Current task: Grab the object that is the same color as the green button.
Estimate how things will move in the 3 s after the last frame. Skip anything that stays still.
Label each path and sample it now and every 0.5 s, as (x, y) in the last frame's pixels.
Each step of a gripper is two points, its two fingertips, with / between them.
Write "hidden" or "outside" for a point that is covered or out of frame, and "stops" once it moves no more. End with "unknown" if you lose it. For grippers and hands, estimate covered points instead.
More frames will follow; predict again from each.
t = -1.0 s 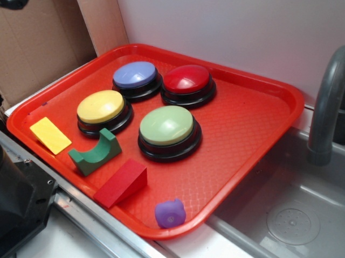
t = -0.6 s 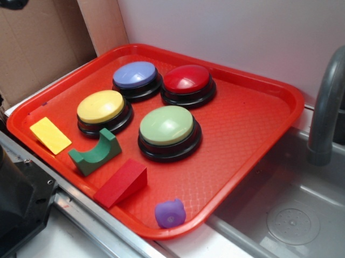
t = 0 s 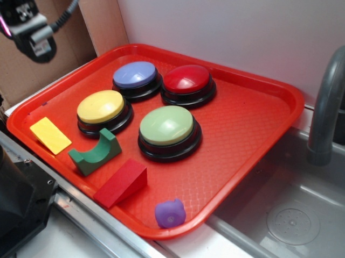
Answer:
green arch block: (95, 153) (95, 153) (95, 153) (95, 153) (95, 129) (95, 99) (94, 81)
robot's right gripper: (30, 43)/(52, 60) (57, 87)/(77, 110) (67, 132)/(88, 160) (63, 150)/(88, 175) (73, 157)/(91, 174) (66, 132)/(87, 147) (70, 62)/(93, 72)

